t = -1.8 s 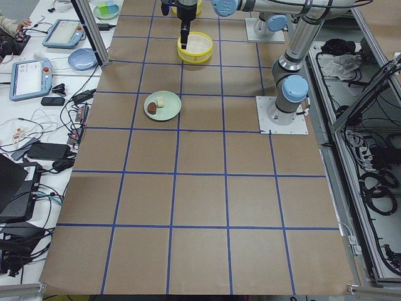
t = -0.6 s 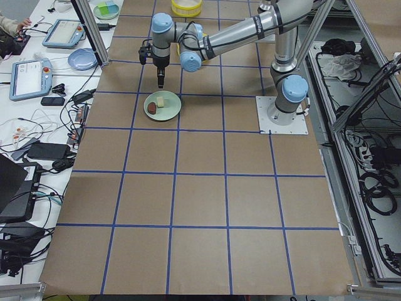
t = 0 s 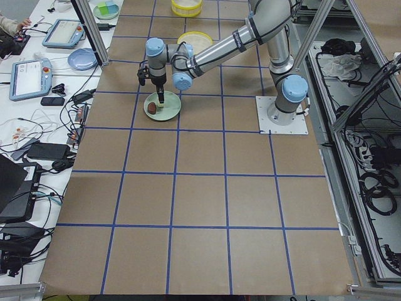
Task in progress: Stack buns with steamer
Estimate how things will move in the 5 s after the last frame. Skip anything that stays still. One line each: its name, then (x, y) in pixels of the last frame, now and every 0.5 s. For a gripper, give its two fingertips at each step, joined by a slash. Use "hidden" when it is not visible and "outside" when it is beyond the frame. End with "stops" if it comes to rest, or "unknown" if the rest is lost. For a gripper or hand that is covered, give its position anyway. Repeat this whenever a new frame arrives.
white bun: (160, 102) (160, 102) (161, 96) (166, 74) (175, 55) (189, 45) (191, 45) hidden hidden hidden hidden
yellow steamer basket: (187, 6) (187, 6) (187, 6) (187, 6) (186, 5) (184, 2) (182, 0) (182, 5) (183, 11) (187, 21) (191, 31)
robot's left gripper: (162, 103)/(161, 91) (165, 107)/(162, 96) (163, 104)/(163, 100) (164, 84)/(164, 83) (181, 52)/(181, 51) (194, 41)/(193, 40) (195, 42)/(192, 32) (179, 50)/(176, 38) (160, 82)/(160, 69) (152, 105)/(152, 92) (154, 112)/(154, 99)
robot's right gripper: outside outside outside outside outside outside outside outside (187, 2)/(187, 1) (191, 14)/(191, 13) (193, 21)/(193, 21)

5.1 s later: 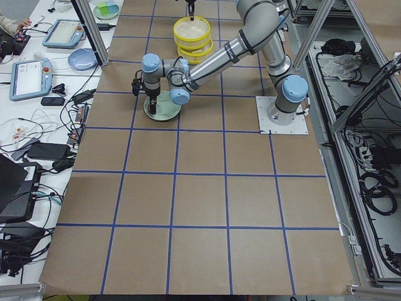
brown bun: (152, 108) (151, 109) (150, 108) (149, 103) (149, 99) (152, 92) (156, 86) (162, 74) (169, 60) (183, 43) (192, 27)
robot's left gripper: (154, 112)/(154, 99) (152, 111)/(152, 104) (151, 110)/(151, 108) (148, 107)/(148, 105) (150, 100)/(150, 98) (153, 91)/(154, 89) (156, 88)/(156, 86) (163, 75)/(162, 73) (171, 60)/(171, 58) (184, 43)/(184, 42) (194, 28)/(193, 26)
robot's right gripper: (193, 22)/(193, 21) (195, 25)/(195, 24) (196, 26)/(196, 25) (196, 26)/(196, 26) (195, 26)/(195, 26) (194, 26)/(194, 26) (195, 27)/(195, 26) (197, 28)/(197, 27) (192, 24)/(192, 17) outside outside

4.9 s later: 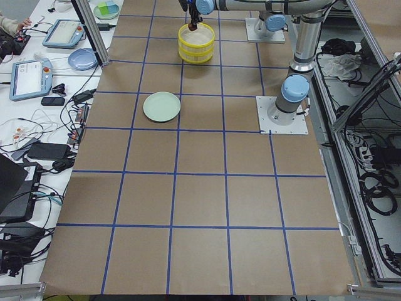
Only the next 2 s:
brown bun: (192, 26) (194, 34) (195, 41) stops
robot's left gripper: (193, 29)/(192, 27) (195, 33)/(193, 30) (195, 39)/(189, 28) (185, 43)/(182, 32) (176, 48)/(176, 36)

